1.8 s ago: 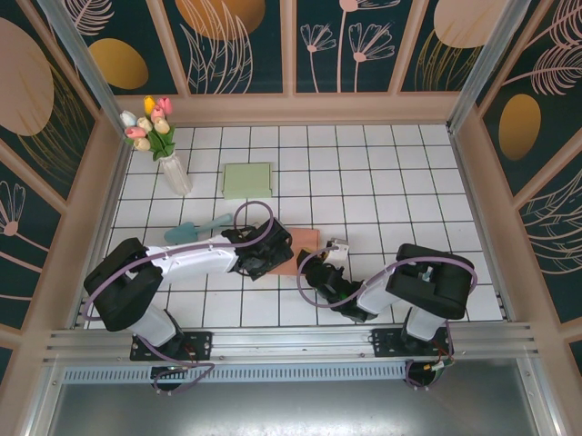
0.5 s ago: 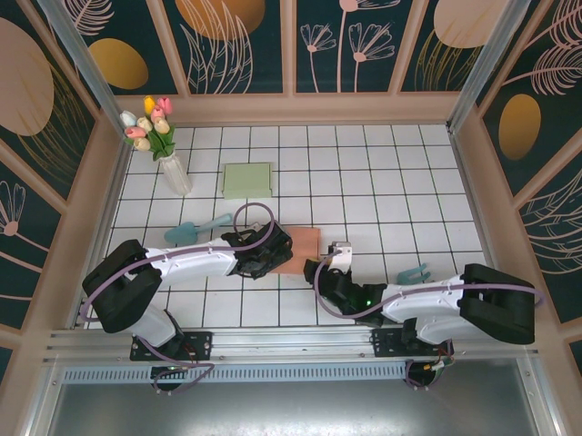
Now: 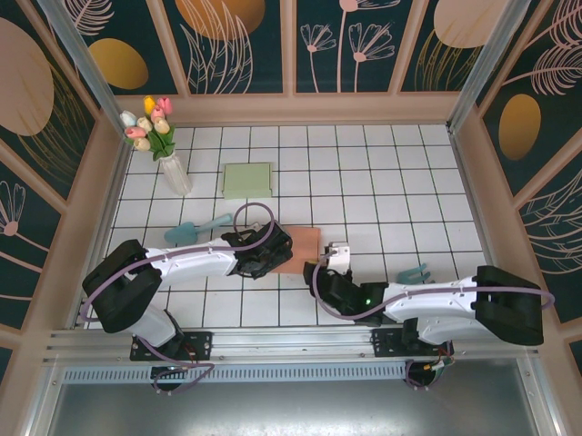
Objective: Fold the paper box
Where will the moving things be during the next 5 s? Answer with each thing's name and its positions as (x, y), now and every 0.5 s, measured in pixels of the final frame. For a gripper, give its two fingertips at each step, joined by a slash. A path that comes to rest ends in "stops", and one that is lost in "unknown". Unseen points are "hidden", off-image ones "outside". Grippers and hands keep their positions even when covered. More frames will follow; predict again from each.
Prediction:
salmon pink paper box: (295, 250) (296, 250) (295, 249) (295, 248) (295, 248) (295, 248) (295, 247) (296, 247) (296, 244) (296, 240) (297, 237)
robot's left gripper: (263, 265)/(283, 253) (263, 265)/(283, 253) (263, 265)/(282, 253) (262, 264)/(282, 252) (262, 264)/(281, 252) (261, 263)/(281, 252) (262, 261)/(282, 250) (262, 260)/(282, 250) (261, 258)/(282, 248) (263, 254)/(284, 244) (266, 250)/(286, 241)
robot's right gripper: (311, 261)/(328, 260) (306, 264)/(323, 262) (309, 264)/(324, 262) (308, 264)/(319, 263) (308, 264)/(318, 264) (310, 266)/(319, 266) (310, 268)/(319, 267) (310, 268)/(318, 268) (311, 266)/(318, 266) (313, 263)/(321, 262) (314, 262)/(322, 261)

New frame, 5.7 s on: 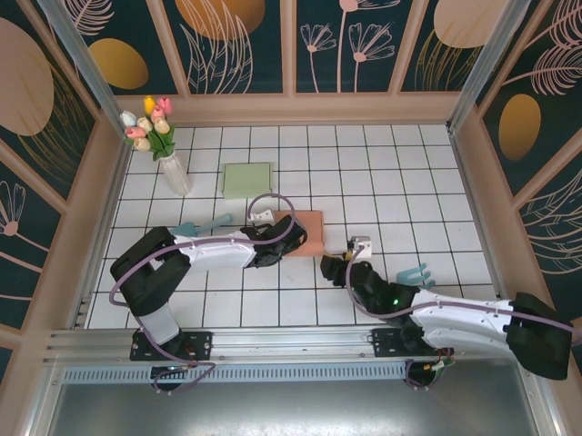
robot's right gripper: (326, 255)/(344, 254) (324, 255)/(340, 254) (318, 249)/(330, 248) (318, 249)/(326, 249) (319, 246)/(327, 245) (317, 243)/(329, 242) (316, 249)/(327, 248) (312, 247)/(324, 246) (317, 242)/(325, 242) (316, 232)/(324, 232) (316, 231)/(324, 232)

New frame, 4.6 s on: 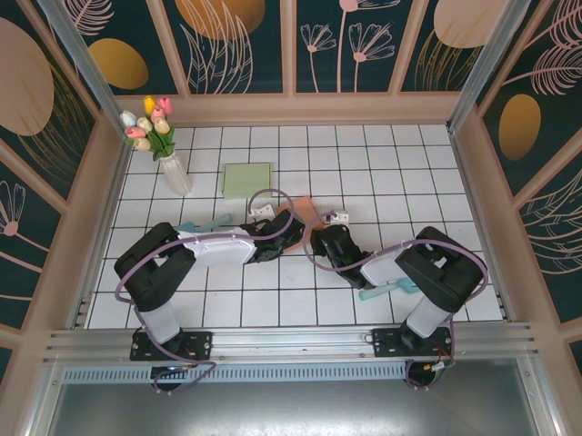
salmon pink paper box: (297, 224) (288, 230) (285, 232) (285, 232) (289, 228) (296, 239) (296, 239) (297, 239) stops
robot's left gripper: (272, 242)/(291, 233) (264, 253)/(286, 245) (249, 214)/(271, 208) (259, 212)/(278, 210) (281, 215)/(295, 213) (278, 223)/(296, 218) (258, 244)/(276, 239) (269, 248)/(285, 245) (274, 250)/(290, 246) (268, 234)/(284, 228) (248, 236)/(267, 228)
robot's right gripper: (316, 231)/(323, 231) (317, 231)/(325, 232) (320, 226)/(321, 226) (319, 233)/(319, 233) (315, 226)/(315, 226) (322, 229)/(322, 229) (329, 255)/(329, 255) (316, 268)/(316, 268) (307, 265)/(307, 265) (299, 263)/(299, 263) (300, 244)/(319, 241)

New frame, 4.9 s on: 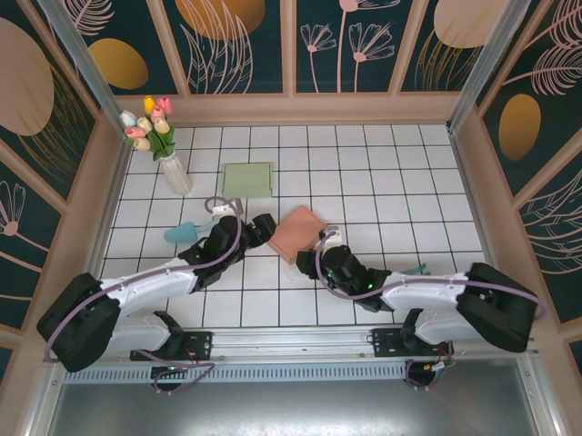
salmon pink paper box: (297, 234) (297, 234) (298, 234) (308, 213) (317, 191) (323, 178) stops
robot's left gripper: (252, 226)/(271, 219) (263, 252)/(281, 244) (274, 248)/(291, 241) (290, 232)/(309, 225) (300, 193)/(319, 185) (294, 176)/(313, 167) (296, 175)/(315, 166) (281, 179)/(304, 170) (220, 183)/(253, 179) (157, 202)/(191, 192) (138, 215)/(169, 202)
robot's right gripper: (300, 252)/(310, 251) (314, 208)/(334, 205) (306, 216)/(324, 212) (318, 204)/(332, 204) (329, 166)/(344, 168) (331, 170)/(345, 173) (332, 171)/(348, 175) (356, 170)/(377, 174) (376, 188)/(407, 192) (389, 204)/(419, 205) (390, 196)/(421, 198)

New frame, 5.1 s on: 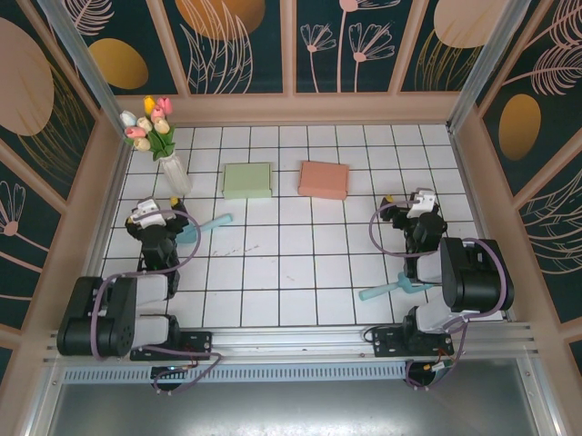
robot's left gripper: (139, 212)/(171, 200) (155, 199)/(187, 194) stops

